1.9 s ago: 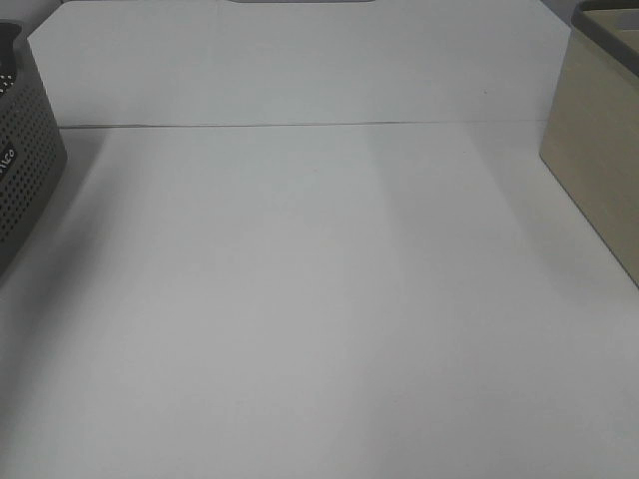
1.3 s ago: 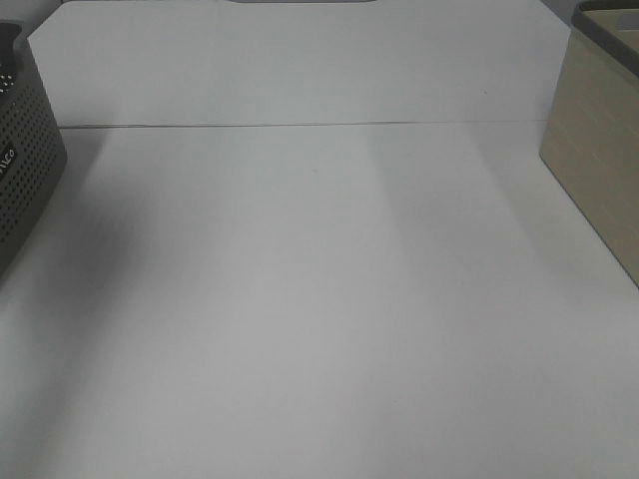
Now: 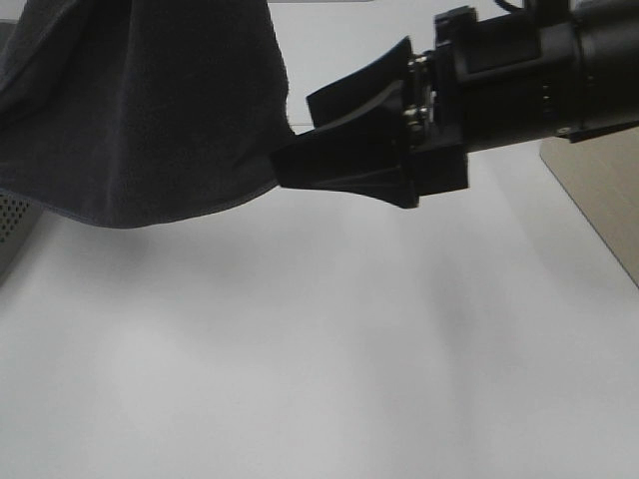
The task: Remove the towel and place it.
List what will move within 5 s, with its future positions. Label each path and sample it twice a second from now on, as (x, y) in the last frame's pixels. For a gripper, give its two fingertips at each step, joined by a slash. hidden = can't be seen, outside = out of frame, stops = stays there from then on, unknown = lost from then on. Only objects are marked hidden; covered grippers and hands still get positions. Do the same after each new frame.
dark navy towel: (146, 110) (151, 111) (174, 117) (179, 115) (190, 113) (245, 100) (307, 109) (329, 103) (347, 94) (245, 89) (278, 82)
right gripper: (275, 168)/(309, 106) (246, 182)/(284, 116) (241, 179)/(278, 126) (259, 157)/(275, 136) (282, 144)/(287, 137) (366, 132)/(369, 124) outside outside outside outside outside

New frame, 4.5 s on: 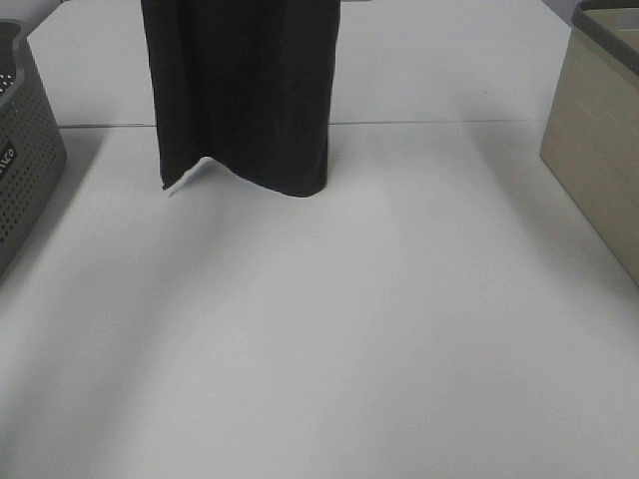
dark navy towel: (243, 90) (275, 82) (292, 78) (308, 74) (310, 73) (299, 74) (290, 76) (294, 75) (298, 81) (302, 106) (305, 132)

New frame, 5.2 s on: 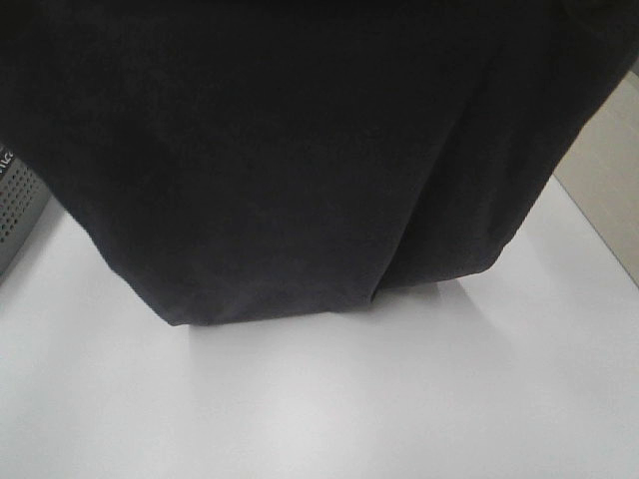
dark navy towel: (305, 145) (315, 221) (326, 297) (335, 357) (336, 355) stops

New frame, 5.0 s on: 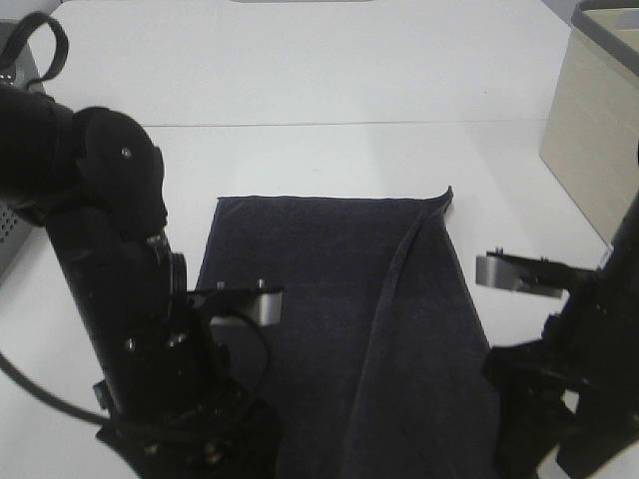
dark navy towel: (336, 350) (336, 350) (336, 350) (336, 350) (336, 350) (336, 350) (336, 350) (336, 350) (337, 350) (335, 343) (329, 324)
beige bin with grey rim: (605, 135) (605, 135) (605, 135) (607, 132) (609, 128) (611, 124) stops
left gripper: outside (138, 246)/(206, 249) (116, 197)/(175, 194) (150, 212)/(202, 208) (160, 214)/(211, 208) (168, 215)/(218, 207) (182, 216)/(228, 206) (225, 219)/(252, 213) (242, 223)/(253, 220) (233, 206)/(239, 203) (231, 159)/(238, 155)
right gripper: (507, 477)/(571, 474) (521, 218)/(577, 232) (474, 165)/(518, 180) (462, 172)/(503, 192) (454, 179)/(495, 199) (445, 185)/(486, 206) (438, 192)/(477, 212) (432, 205)/(460, 216) (438, 214)/(451, 219) (450, 200)/(455, 202) (442, 157)/(447, 159)

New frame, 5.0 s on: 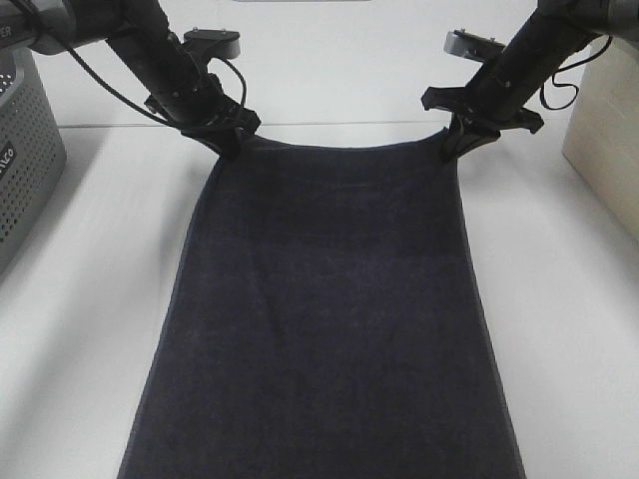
dark navy towel: (329, 324) (321, 307) (318, 300) (317, 302) (316, 305) (315, 309) (315, 314) stops
left gripper: (231, 159)/(238, 155) (239, 104)/(250, 98) (252, 104)/(263, 100) (255, 116)/(266, 112) (256, 123)/(267, 119) (256, 127)/(267, 123) (256, 131)/(267, 127) (254, 131)/(265, 124) (244, 104)/(258, 90) outside outside
right gripper: (442, 157)/(447, 159) (428, 102)/(433, 106) (417, 89)/(421, 95) (412, 89)/(416, 98) (408, 94)/(412, 104) (406, 102)/(410, 112) (403, 110)/(407, 120) (392, 100)/(395, 115) (380, 75)/(421, 85) outside outside

